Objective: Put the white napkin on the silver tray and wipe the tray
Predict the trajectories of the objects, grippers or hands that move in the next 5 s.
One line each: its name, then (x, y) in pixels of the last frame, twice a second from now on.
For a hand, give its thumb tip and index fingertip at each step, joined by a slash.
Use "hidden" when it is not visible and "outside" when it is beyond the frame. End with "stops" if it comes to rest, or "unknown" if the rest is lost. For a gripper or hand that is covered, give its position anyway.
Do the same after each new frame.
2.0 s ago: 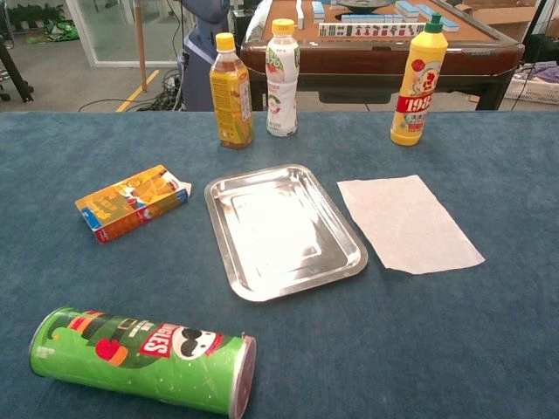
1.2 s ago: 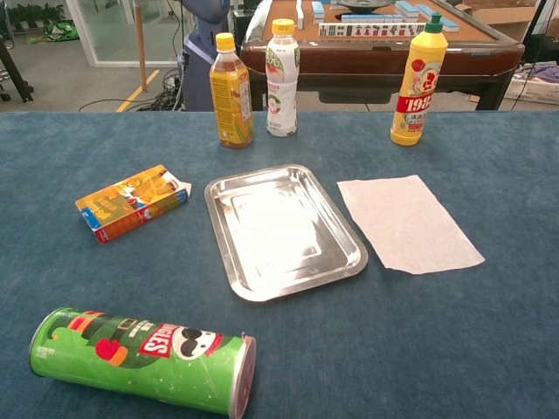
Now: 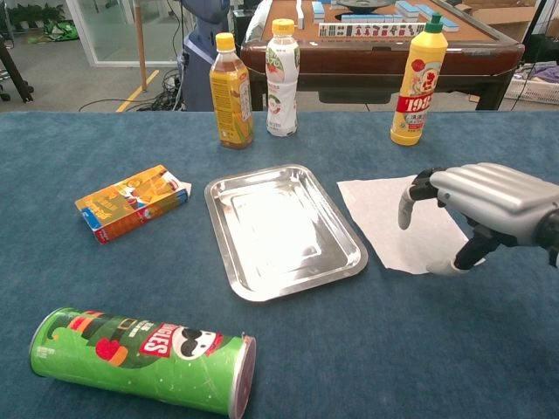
white napkin: (408, 224) (408, 224) (408, 224) (411, 223) (413, 221) (415, 219) (410, 205) (409, 154) (317, 142) (273, 192) (275, 211)
five-fingered robot hand: (429, 267)/(404, 227) (403, 273)/(381, 235) (389, 279)/(366, 243) (394, 266)/(375, 231) (395, 260)/(383, 230) (403, 256)/(397, 234) (410, 225)/(404, 213) (393, 140)/(389, 132) (309, 122)/(302, 114) (278, 183)/(270, 175) (297, 206)/(289, 198)

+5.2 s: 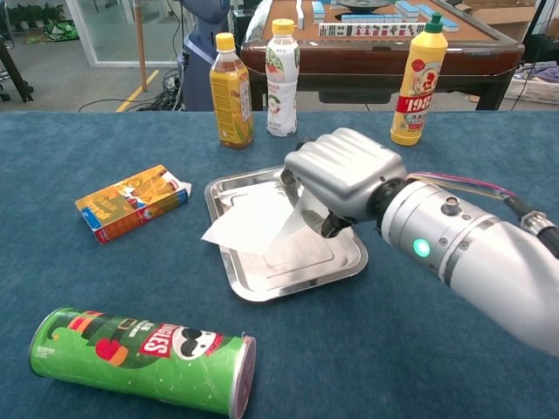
white napkin: (276, 217) (276, 222) (277, 226) (279, 229) (279, 229) (279, 229) (279, 229) (279, 229) (281, 229) (286, 229) (295, 230)
five-fingered robot hand: (304, 214)/(295, 205) (301, 235)/(291, 220) (287, 251)/(276, 229) (274, 218)/(259, 206) (273, 167)/(252, 179) (246, 190)/(224, 204) (222, 217)/(205, 227) (217, 231)/(201, 238) (217, 235)/(203, 241) (222, 227)/(210, 232) (233, 216)/(222, 222)

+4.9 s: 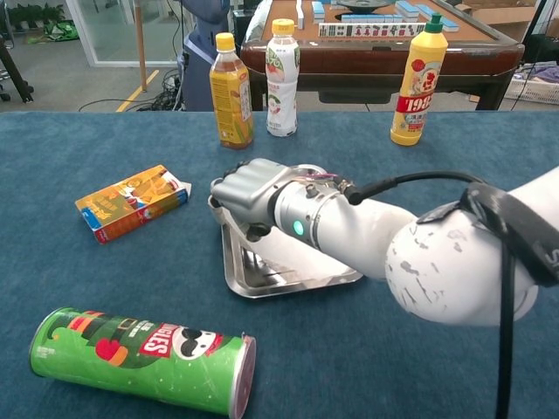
five-fingered robot hand: (231, 217)/(221, 223) (242, 207)/(231, 213) (266, 183)/(250, 195) (349, 192)/(328, 207) (385, 199)/(363, 214) (394, 209)/(372, 224) (390, 219)/(368, 235) (370, 227)/(349, 242) (342, 219)/(321, 234) (282, 236)/(262, 252) (267, 246)/(250, 261)

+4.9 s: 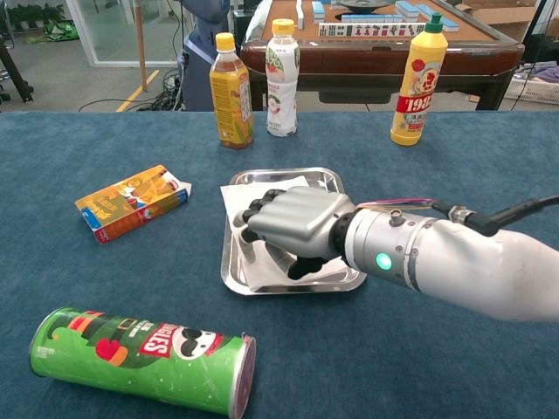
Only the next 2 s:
five-fingered robot hand: (267, 246)/(251, 261) (264, 245)/(249, 259) (267, 233)/(251, 249) (322, 185)/(295, 196) (488, 147)/(439, 126)

